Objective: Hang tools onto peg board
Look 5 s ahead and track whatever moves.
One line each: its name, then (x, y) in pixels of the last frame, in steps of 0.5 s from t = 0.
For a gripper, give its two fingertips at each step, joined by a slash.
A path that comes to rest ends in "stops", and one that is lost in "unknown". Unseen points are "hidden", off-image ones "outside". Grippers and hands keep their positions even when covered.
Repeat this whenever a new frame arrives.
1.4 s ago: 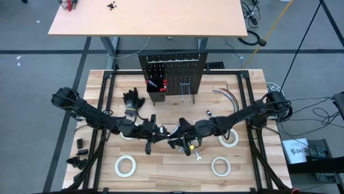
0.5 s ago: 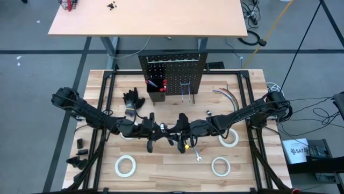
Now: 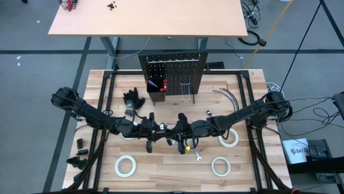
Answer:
ratchet wrench with dark handle: (164, 133) (165, 130) (165, 127) (163, 114) (161, 95) (160, 85) (159, 85) (160, 88) (161, 89) (162, 89) (160, 91)
robot's left gripper: (170, 131)/(170, 134) (168, 127)/(169, 134) (154, 121)/(155, 127) (152, 122)/(153, 127) stops
robot's right gripper: (164, 135)/(164, 134) (165, 133)/(165, 132) (164, 129)/(164, 128) (162, 116)/(163, 115) (158, 89)/(159, 88) (155, 83)/(156, 82) (156, 81)/(157, 80) (154, 85)/(159, 79) (153, 86)/(158, 79) (173, 93)/(176, 90) (171, 87)/(171, 87)

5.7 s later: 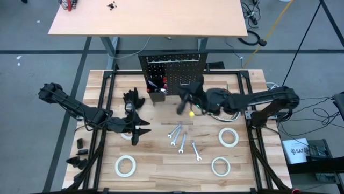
robot's left gripper: (150, 124)/(151, 130) (151, 125)/(152, 131) (154, 127)/(154, 133) (161, 137)/(161, 143) stops
robot's right gripper: (172, 86)/(172, 86) (191, 127)/(191, 127) (192, 145)/(194, 142) (192, 152)/(197, 148) (193, 151)/(197, 148) (195, 150)/(195, 150) (191, 147)/(192, 146) (194, 147)/(196, 145) (197, 149)/(199, 146) (195, 147)/(195, 147) (194, 146)/(195, 145)

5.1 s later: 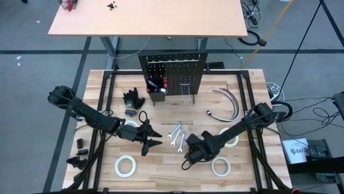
silver combination wrench: hidden (192, 145) (192, 145) (190, 146) (189, 146) (188, 145) (188, 145) (187, 145) (186, 146) (185, 145) (182, 145)
robot's left gripper: (162, 137)/(162, 143) (163, 136)/(163, 142) (163, 135)/(163, 141) (163, 135)/(163, 141) (163, 135)/(163, 141) (163, 135)/(163, 141) (163, 134)/(163, 140) (163, 134)/(163, 140) (163, 134)/(163, 140) (163, 135)/(163, 141) (166, 144)/(166, 149)
robot's right gripper: (193, 145)/(193, 145) (191, 146)/(191, 146) (190, 146)/(190, 146) (189, 150)/(191, 148) (189, 148)/(189, 148) (187, 146)/(187, 146) (186, 146)/(187, 146) (187, 148)/(188, 147) (185, 147)/(186, 147) (184, 146)/(184, 146) (179, 141)/(179, 140)

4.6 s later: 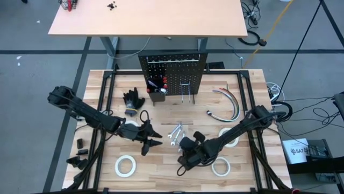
silver combination wrench: (185, 145) (182, 145) (183, 153) hidden hidden hidden hidden hidden hidden hidden hidden
robot's left gripper: (162, 137)/(162, 143) (168, 145)/(168, 150) (169, 143)/(169, 149) (167, 147)/(166, 152) (165, 150)/(165, 156) (164, 152)/(163, 158) (164, 153)/(163, 159) (164, 152)/(164, 158) (166, 145)/(167, 148) stops
robot's right gripper: (183, 146)/(183, 145) (178, 141)/(178, 141) (180, 142)/(180, 142) (179, 156)/(180, 152) (178, 166)/(177, 161) (177, 162)/(176, 157) (177, 157)/(177, 156) (175, 148)/(175, 147) (173, 147)/(174, 146) (171, 147)/(171, 147) (167, 144)/(167, 143)

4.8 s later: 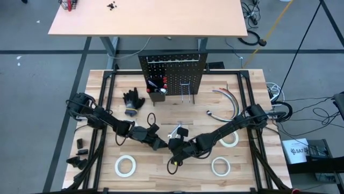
silver combination wrench: hidden hidden hidden (173, 149) (167, 152) (165, 155) (164, 158) (163, 160) (162, 162) (160, 163) (160, 164)
robot's left gripper: (167, 144)/(169, 146) (167, 144)/(169, 146) (167, 146)/(167, 146) (167, 147)/(167, 147) (159, 152)/(159, 152) (158, 151)/(157, 152) (154, 157)/(153, 157) (153, 157)/(153, 157) (151, 160)/(151, 160) stops
robot's right gripper: (168, 145)/(169, 144) (167, 143)/(168, 142) (167, 143)/(168, 142) (179, 153)/(179, 149) (175, 154)/(175, 150) (170, 153)/(171, 151) (166, 145)/(166, 140) (162, 160)/(161, 158) (160, 164)/(160, 161) (162, 168)/(161, 166) (162, 169)/(162, 167)

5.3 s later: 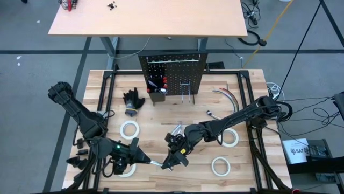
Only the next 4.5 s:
silver combination wrench: (160, 165) (158, 145) (156, 125) (162, 104) (174, 83) (176, 79) (173, 77) stops
robot's left gripper: (150, 162)/(150, 163) (148, 146)/(146, 152) (133, 126)/(132, 134) (137, 136)/(135, 144) (140, 126)/(139, 134) (141, 123)/(141, 130) stops
robot's right gripper: (162, 169)/(162, 169) (164, 174)/(164, 174) (151, 133)/(151, 133) (174, 101)/(174, 101) (175, 84)/(175, 84) (175, 82)/(175, 82) (171, 80)/(171, 80) stops

